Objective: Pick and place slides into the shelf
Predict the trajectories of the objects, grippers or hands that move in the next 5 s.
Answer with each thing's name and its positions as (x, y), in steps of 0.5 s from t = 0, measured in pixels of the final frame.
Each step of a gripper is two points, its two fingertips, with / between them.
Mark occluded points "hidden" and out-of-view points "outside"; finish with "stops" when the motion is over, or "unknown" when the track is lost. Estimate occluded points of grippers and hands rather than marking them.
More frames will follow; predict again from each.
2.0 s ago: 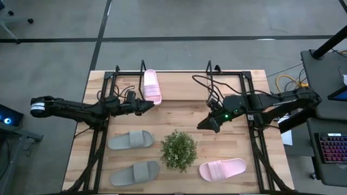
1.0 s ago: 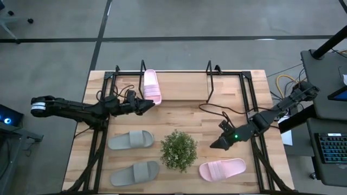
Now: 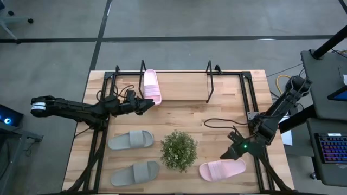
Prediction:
pink slide sandal: (222, 170) (222, 170) (222, 170) (222, 170) (222, 170) (223, 169) (224, 160) (225, 151) (225, 141) (223, 132) (219, 130)
robot's left gripper: (155, 103)/(153, 100) (155, 103)/(153, 100) (155, 103)/(153, 100) (155, 103)/(153, 100) (155, 102)/(153, 99) (155, 102)/(153, 99) (156, 103)/(155, 100) (157, 103)/(156, 100) (161, 106)/(160, 102) (169, 112)/(169, 109) (175, 116)/(174, 113)
robot's right gripper: (220, 158)/(222, 157) (222, 167)/(224, 165) (218, 171)/(220, 170) (218, 172)/(220, 171) (220, 172)/(220, 172) (220, 171)/(220, 171) (223, 166)/(223, 166) (226, 153)/(226, 153) (225, 141)/(225, 141) (224, 132)/(224, 132) (220, 130)/(220, 130)

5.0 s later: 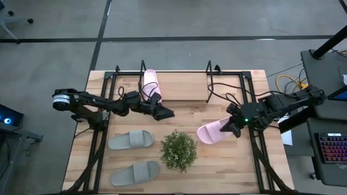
pink slide sandal: (219, 130) (206, 120) (199, 120) (192, 120) (187, 118) (185, 116) (184, 115) (184, 115) (184, 115) (185, 111) (185, 105)
robot's left gripper: (175, 116)/(174, 113) (175, 117)/(173, 115) (173, 121)/(172, 119) (173, 123)/(171, 120) (172, 124)/(171, 122) (172, 124)/(171, 122) (172, 123)/(171, 123) (172, 123)/(172, 123) (173, 122)/(173, 122) (175, 118)/(175, 118) (175, 118)/(175, 118)
robot's right gripper: (220, 130)/(220, 130) (209, 121)/(209, 121) (198, 124)/(198, 124) (193, 119)/(193, 119) (190, 116)/(190, 116) (189, 115)/(189, 115) (188, 115)/(188, 115) (187, 114)/(187, 114) (188, 115)/(188, 114) (188, 111)/(188, 109) (185, 101)/(185, 98)

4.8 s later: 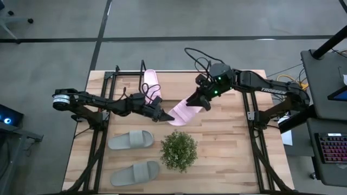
pink slide sandal: (185, 109) (185, 100) (181, 90) (173, 85) (172, 83) (172, 84) (170, 87) (168, 87) stops
robot's left gripper: (174, 119)/(174, 119) (174, 114)/(175, 114) (173, 107)/(173, 107) (168, 102)/(168, 102) (170, 100)/(171, 99) (173, 102)/(173, 101) (170, 102)/(170, 102) (168, 103)/(168, 102) stops
robot's right gripper: (186, 105)/(187, 102) (184, 98)/(184, 96) (185, 95)/(185, 92) (187, 99)/(186, 96) stops

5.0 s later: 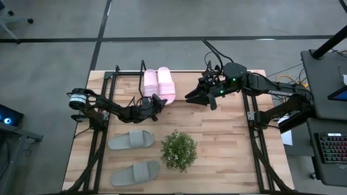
robot's left gripper: (166, 101)/(167, 100) (170, 101)/(170, 101) (171, 102)/(171, 101) (170, 102)/(171, 101) (170, 102)/(170, 101) (169, 102)/(169, 102) (168, 103)/(168, 102) (167, 103)/(168, 101) (167, 104)/(168, 100) (168, 107)/(169, 103) (171, 111)/(173, 107)

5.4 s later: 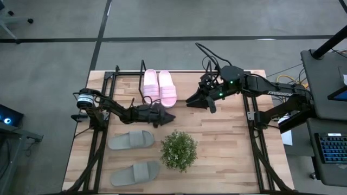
robot's left gripper: (173, 120)/(175, 117) (171, 123)/(172, 121) (165, 115)/(164, 113) (158, 112)/(156, 110) (154, 108)/(150, 107) (149, 113)/(147, 111) (140, 121)/(141, 120) (137, 130)/(138, 129) (130, 139)/(133, 139) (127, 140)/(131, 140) (127, 139)/(132, 139)
robot's right gripper: (187, 105)/(186, 102) (187, 106)/(186, 103) (185, 108)/(184, 105) (181, 111)/(180, 109) (174, 118)/(174, 117) (171, 123)/(171, 121) stops

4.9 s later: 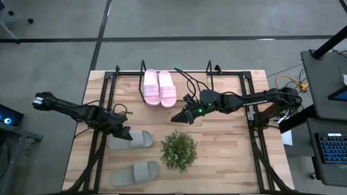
gray slide sandal: (131, 140) (132, 140) (133, 140) (135, 141) (136, 141) (138, 138) (141, 130) (143, 116) (146, 96) (151, 85) (162, 81)
robot's left gripper: (127, 139)/(131, 140) (131, 137)/(135, 138) (135, 137)/(140, 137) (139, 138)/(141, 138) (141, 138)/(141, 138) (141, 136)/(141, 136) (143, 127)/(143, 127) (144, 113)/(144, 113) (141, 92)/(141, 92) (144, 80)/(144, 80) (157, 72)/(157, 72)
robot's right gripper: (171, 120)/(171, 119) (171, 120)/(171, 119) (171, 121)/(171, 120) (171, 122)/(171, 121) (171, 123)/(171, 121) (171, 122)/(171, 121) (170, 121)/(171, 119) (175, 109)/(175, 107) (177, 108)/(177, 106) (177, 109)/(177, 107) (177, 106)/(177, 103)

